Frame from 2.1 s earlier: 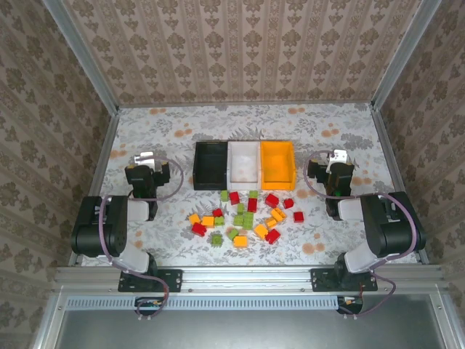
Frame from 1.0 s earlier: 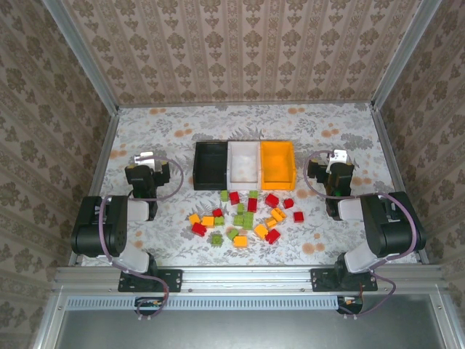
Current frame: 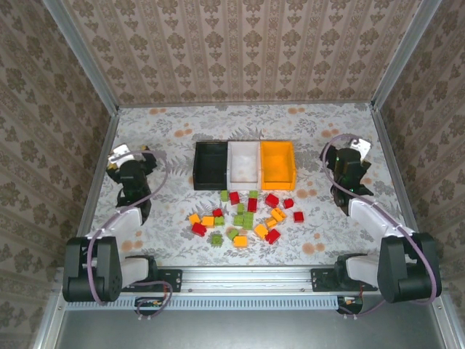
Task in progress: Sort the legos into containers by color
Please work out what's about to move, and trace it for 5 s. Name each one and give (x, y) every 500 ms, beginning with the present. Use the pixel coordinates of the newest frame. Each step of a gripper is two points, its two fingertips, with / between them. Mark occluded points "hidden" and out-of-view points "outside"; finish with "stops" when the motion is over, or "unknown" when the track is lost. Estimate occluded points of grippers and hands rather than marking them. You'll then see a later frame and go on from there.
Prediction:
red square lego brick: (299, 217) (299, 217) (299, 217) (299, 218) (299, 218) hidden (274, 163) stops
small yellow lego brick: (195, 219) (195, 219) (195, 219) (195, 219) (195, 219) (195, 219) (195, 219) (195, 219) (195, 219) (195, 213) (198, 183)
robot's left gripper: (116, 162)/(140, 149) (117, 168)/(129, 148) (159, 165)/(177, 151) (172, 185)/(192, 173) (173, 186)/(193, 175) (177, 190)/(198, 180) (172, 195)/(194, 185) (177, 207)/(199, 200) (185, 217)/(202, 212) (190, 217)/(198, 215) (191, 172)/(198, 170)
robot's right gripper: (333, 146)/(358, 158) (339, 154)/(356, 173) (301, 186)/(320, 195) (292, 213)/(307, 216) (296, 215)/(304, 216) (281, 171)/(290, 172) (269, 159)/(282, 160) (272, 164)/(289, 166) (275, 173)/(293, 175) (278, 173)/(296, 176) (280, 174)/(298, 177)

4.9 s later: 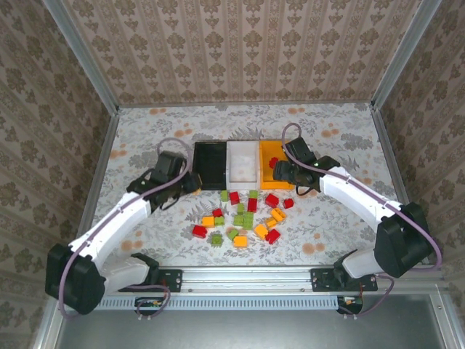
small yellow lego brick: (196, 189) (206, 159) (213, 163) hidden (213, 163) stops
green square lego brick: (240, 209) (240, 209) (240, 209) (240, 209) (240, 209) hidden hidden hidden hidden (249, 169) (249, 168)
robot's left gripper: (190, 184)/(197, 182) (200, 153)/(208, 152) (200, 151)/(217, 148) (196, 163)/(221, 161) (175, 201)/(199, 196) (172, 207)/(195, 200) (169, 208)/(192, 201) (168, 210)/(191, 202) (169, 210)/(192, 202) stops
robot's right gripper: (279, 172)/(298, 175) (283, 176)/(302, 180) (285, 178)/(304, 182) (281, 182)/(301, 186) (259, 196)/(278, 195) (237, 208)/(253, 205) (235, 208)/(246, 205) (239, 207)/(244, 206) (239, 175)/(244, 174) (240, 161)/(255, 160) (265, 192)/(284, 192)

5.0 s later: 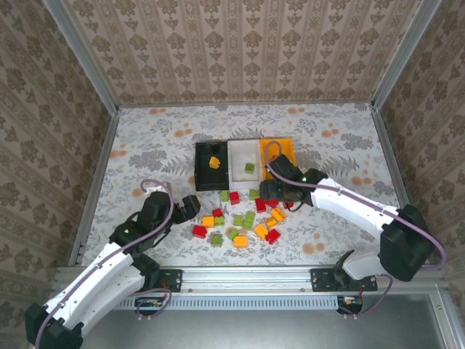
long yellow lego brick: (278, 214) (278, 214) hidden hidden hidden (207, 167) hidden (205, 164) stops
robot's left gripper: (172, 208)/(194, 200) (173, 212)/(195, 203) (173, 212)/(195, 203) (173, 212)/(195, 203) (170, 216)/(192, 207) (171, 220)/(193, 211) (183, 218)/(208, 213) (195, 217)/(216, 219) (187, 217)/(205, 216) (190, 220)/(209, 220) (192, 217)/(203, 217)
robot's right gripper: (265, 191)/(284, 191) (269, 213)/(287, 213) (272, 214)/(283, 214) (262, 197)/(271, 197) (208, 170)/(216, 168) (197, 163)/(213, 160) (223, 167)/(241, 166) (255, 181)/(272, 182) (256, 178)/(273, 179) (256, 177)/(274, 178) (259, 176)/(277, 178)

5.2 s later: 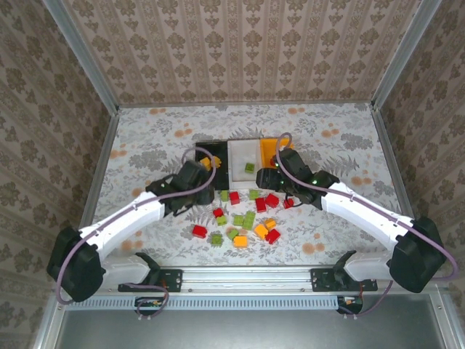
red lego brick: (272, 236) (272, 236) (272, 236) (272, 236) (272, 236) hidden hidden hidden hidden (272, 169) (278, 172)
robot's left gripper: (198, 194)/(209, 194) (208, 165)/(218, 165) (202, 157)/(227, 156) (197, 185)/(221, 185) (185, 202)/(209, 199) (182, 204)/(206, 200) (182, 205)/(206, 200) (181, 205)/(205, 200) (180, 205)/(203, 199) stops
robot's right gripper: (261, 177)/(279, 179) (269, 181)/(287, 183) (271, 185)/(290, 187) (274, 200)/(292, 203) (262, 236)/(280, 231) (266, 241)/(282, 233) (269, 239)/(279, 234) (269, 212)/(280, 209) (268, 164)/(279, 165) (265, 157)/(280, 161) (286, 188)/(303, 193)

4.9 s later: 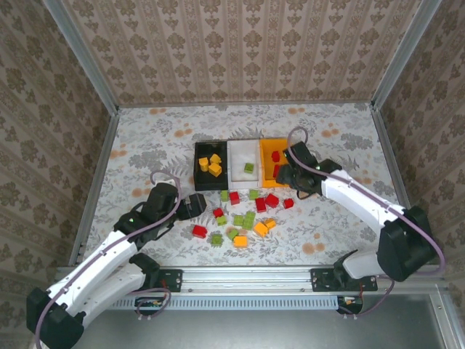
small red lego brick: (288, 204) (288, 204) hidden hidden hidden hidden hidden (271, 161) stops
red lego brick: (199, 231) (199, 231) (199, 231) (199, 231) hidden hidden hidden hidden hidden (279, 158) (281, 158)
robot's left gripper: (178, 206)/(201, 200) (179, 208)/(202, 202) (178, 209)/(201, 203) (178, 209)/(201, 203) (176, 213)/(199, 206) (187, 223)/(210, 223) (192, 229)/(205, 231) (209, 203)/(220, 205) (266, 154)/(276, 157) (272, 147)/(289, 150) (246, 150)/(270, 155)
robot's right gripper: (283, 177)/(300, 182) (281, 194)/(296, 200) (287, 202)/(295, 205) (280, 173)/(289, 175) (267, 157)/(283, 160) (269, 162)/(288, 166) (272, 162)/(291, 166) (284, 172)/(303, 177) (296, 192)/(314, 198) (297, 191)/(316, 198) (278, 202)/(295, 203)

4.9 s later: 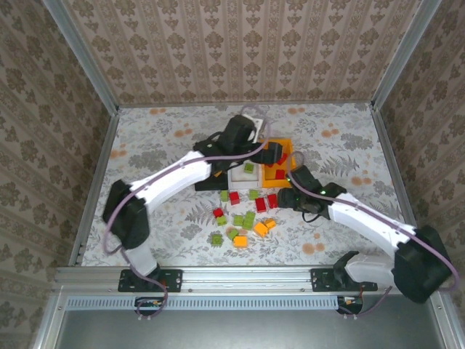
red lego brick: (272, 201) (272, 201) hidden hidden (271, 171) hidden (272, 170) stops
green square lego brick: (217, 239) (217, 239) (217, 239) (217, 239) (217, 239) (217, 239) hidden hidden hidden (249, 175) (249, 176)
robot's left gripper: (254, 146)/(278, 151) (201, 194)/(226, 196) (182, 206)/(207, 204) (185, 209)/(209, 206) (190, 211)/(214, 209) (205, 231)/(225, 236) (207, 236)/(218, 239) (216, 208)/(224, 210) (243, 163)/(250, 164) (244, 159)/(260, 161) (211, 170)/(235, 171)
robot's right gripper: (282, 199)/(300, 201) (268, 199)/(284, 199) (271, 197)/(279, 197) (272, 160)/(279, 161) (267, 159)/(285, 161) (273, 176)/(291, 178) (274, 173)/(292, 175) (277, 173)/(295, 175) (281, 184)/(300, 187) (280, 188)/(298, 191) (248, 206)/(264, 204)

